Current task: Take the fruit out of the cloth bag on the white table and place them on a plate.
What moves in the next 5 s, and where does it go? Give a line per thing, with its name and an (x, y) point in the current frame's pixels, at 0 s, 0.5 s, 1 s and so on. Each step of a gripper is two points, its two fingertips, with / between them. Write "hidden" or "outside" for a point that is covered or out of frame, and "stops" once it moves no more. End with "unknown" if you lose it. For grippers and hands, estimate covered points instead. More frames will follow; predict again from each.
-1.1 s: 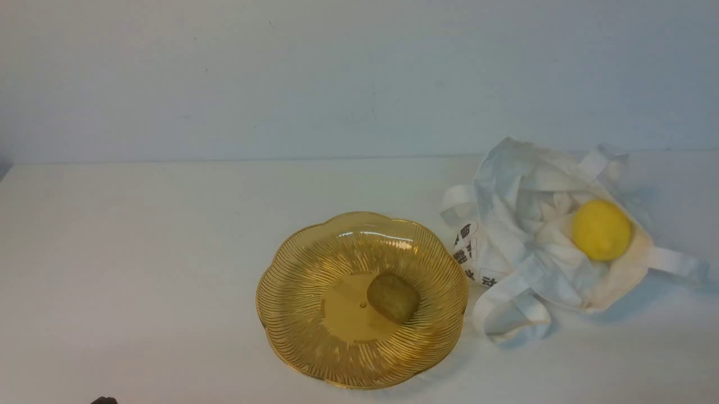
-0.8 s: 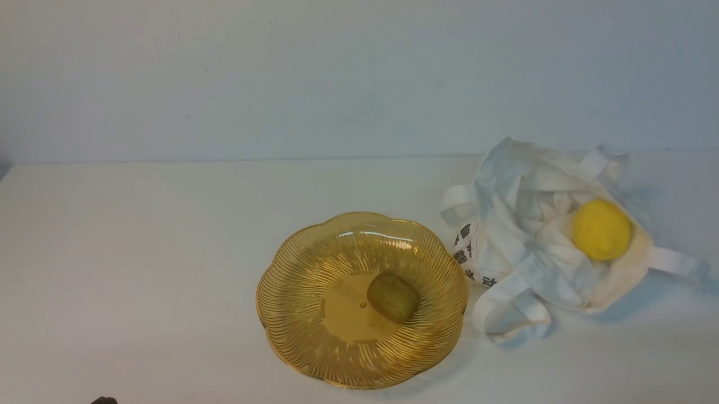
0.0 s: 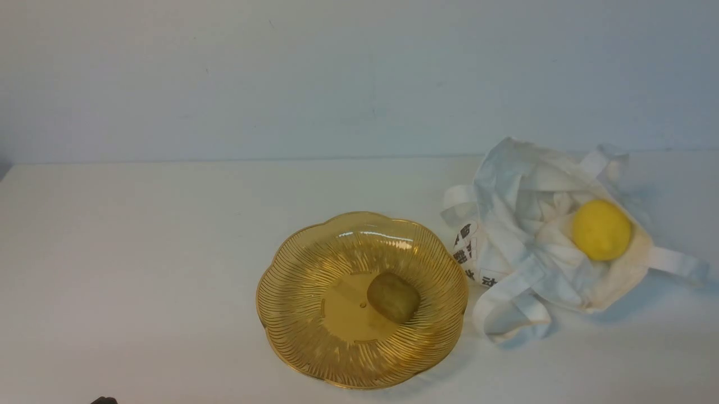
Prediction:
yellow lemon: (602, 230) (602, 230) (602, 230) (602, 230) (602, 230) (602, 231) (601, 230) (605, 216) (598, 204) (407, 252) (364, 309)
robot's right gripper: outside outside outside outside (616, 227)/(646, 229) (582, 242)/(638, 244) (575, 247)/(624, 249) (594, 223)/(636, 224) (608, 228)/(654, 231) (399, 271)/(436, 265) (369, 323)/(411, 314)

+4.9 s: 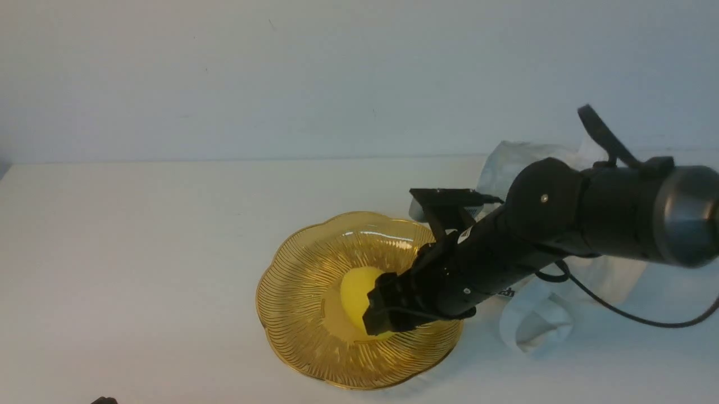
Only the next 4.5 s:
yellow lemon: (370, 302) (338, 345) stops
robot's right gripper: (371, 321)/(409, 313) (395, 309)/(437, 302) (583, 273)/(583, 273) (692, 308)/(692, 307) (703, 310)/(703, 310) (699, 322)/(699, 322) outside outside outside outside

